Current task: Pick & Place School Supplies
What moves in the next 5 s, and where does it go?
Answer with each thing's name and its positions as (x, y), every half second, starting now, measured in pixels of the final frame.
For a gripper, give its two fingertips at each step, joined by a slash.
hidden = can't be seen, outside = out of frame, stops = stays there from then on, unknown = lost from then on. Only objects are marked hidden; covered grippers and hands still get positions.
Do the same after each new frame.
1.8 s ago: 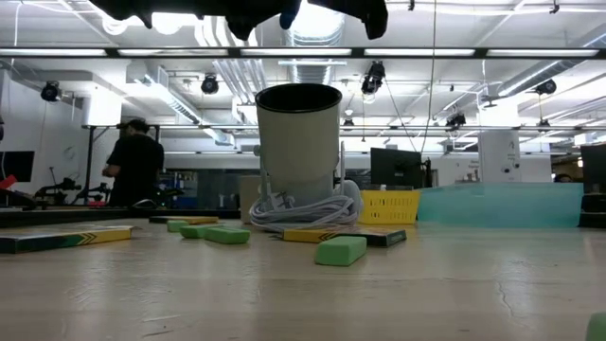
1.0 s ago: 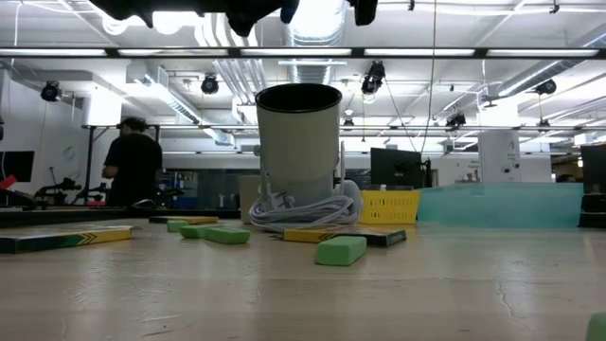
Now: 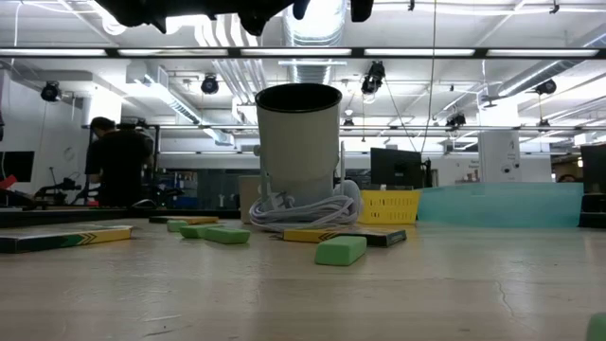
blue scissors: (300, 3) (302, 2) (303, 2) (304, 2) (304, 2) (308, 3) (318, 7) (370, 23) (443, 50) (459, 89) (476, 128)
robot's left gripper: outside outside outside outside outside (301, 4)/outside (262, 21)/(261, 13) (237, 54)/(234, 44) stops
robot's right gripper: outside outside outside outside outside outside outside (360, 4)/(363, 10) (433, 42)/(437, 46) (453, 84)/(458, 86) (466, 127)/(472, 129)

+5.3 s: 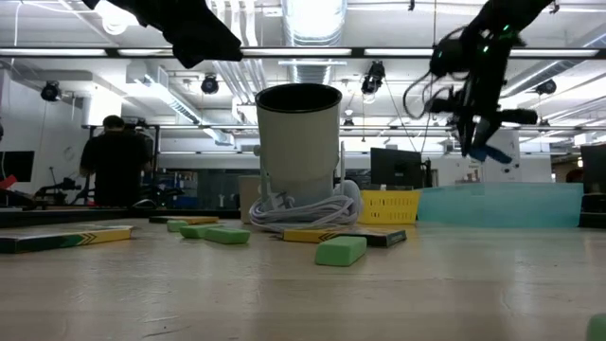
blue scissors: (486, 152) (485, 199) hidden hidden hidden hidden hidden hidden hidden hidden hidden
robot's left gripper: (238, 57)/(237, 45) (238, 57)/(237, 45) (234, 70)/(232, 59) (234, 71)/(232, 60) (234, 71)/(232, 60) (239, 63)/(238, 51) (248, 46)/(249, 34) (251, 12)/outside (234, 7)/outside (214, 9)/outside outside
robot's right gripper: (466, 160)/(471, 161) (473, 205)/(479, 205) (475, 211)/(481, 210) (475, 211)/(482, 210) (469, 210)/(484, 209) (443, 165)/(456, 166) (419, 102)/(431, 107) (412, 68)/(421, 77) (395, 52)/(404, 65) (399, 32)/(413, 47) (404, 2)/(420, 16)

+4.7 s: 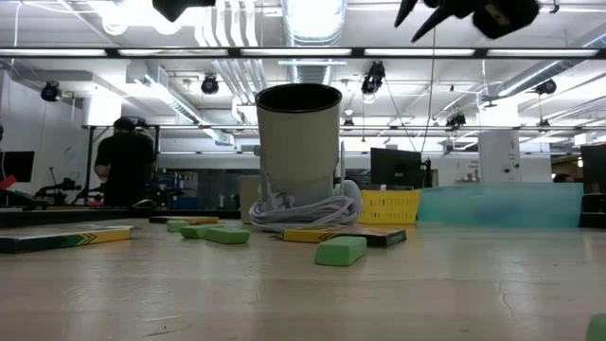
robot's right gripper: (401, 23)/(416, 36) (404, 1)/(426, 15) outside outside outside outside outside outside/(478, 13) outside/(594, 78) outside/(581, 193) outside

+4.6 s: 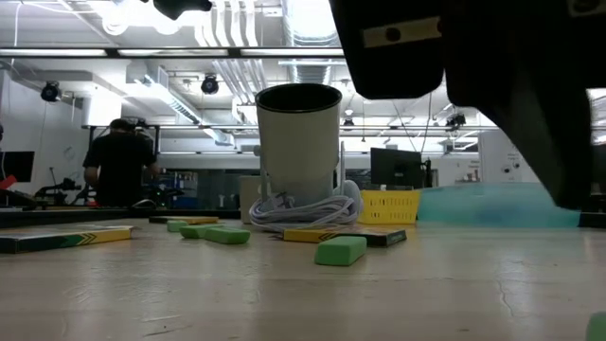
green eraser: (599, 329) hidden hidden hidden hidden (481, 89) (453, 37) (411, 18) (374, 45) (357, 77) (372, 121)
robot's left gripper: (208, 7)/outside (208, 7)/outside (208, 7)/outside (208, 7)/outside (208, 7)/outside (208, 8)/outside (206, 22)/(196, 13) stops
robot's right gripper: outside/(600, 202) outside outside/(600, 327) outside outside (547, 217)/(479, 204) outside outside (358, 25)/(358, 31) (353, 78)/(356, 81) (368, 122)/(371, 124)

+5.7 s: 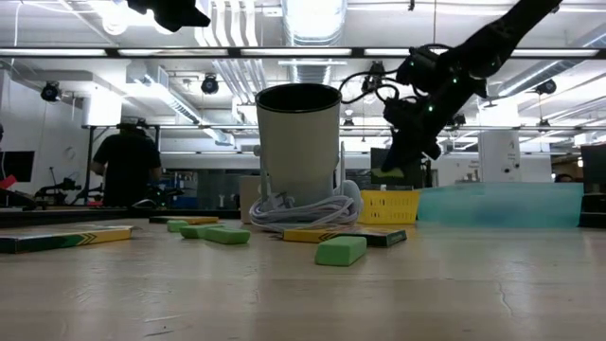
green eraser: (387, 172) (384, 194) hidden hidden hidden hidden hidden hidden hidden hidden hidden
robot's right gripper: (383, 172)/(386, 174) (379, 192)/(382, 193) (380, 203)/(384, 205) (378, 201)/(383, 202) (366, 155)/(371, 158) (375, 70)/(371, 74) (385, 30)/(370, 39) (401, 48)/(378, 58) (388, 116)/(358, 121) (372, 203)/(341, 199) (358, 222)/(330, 214)

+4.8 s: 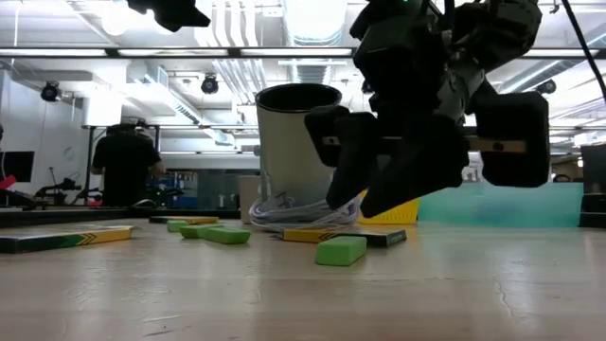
green eraser: (341, 251) (341, 251) (327, 250) (325, 248) (330, 227) (342, 153) (354, 79) (359, 90) (364, 127) (367, 170) hidden
robot's right gripper: (360, 213)/(330, 206) (359, 236)/(330, 226) (352, 260)/(323, 249) (347, 258)/(331, 252) (337, 195)/(322, 192) (354, 78)/(341, 79) (359, 59)/(355, 61) (359, 84)/(359, 85) (365, 125)/(367, 126) (368, 179)/(371, 179) (370, 201)/(374, 201)

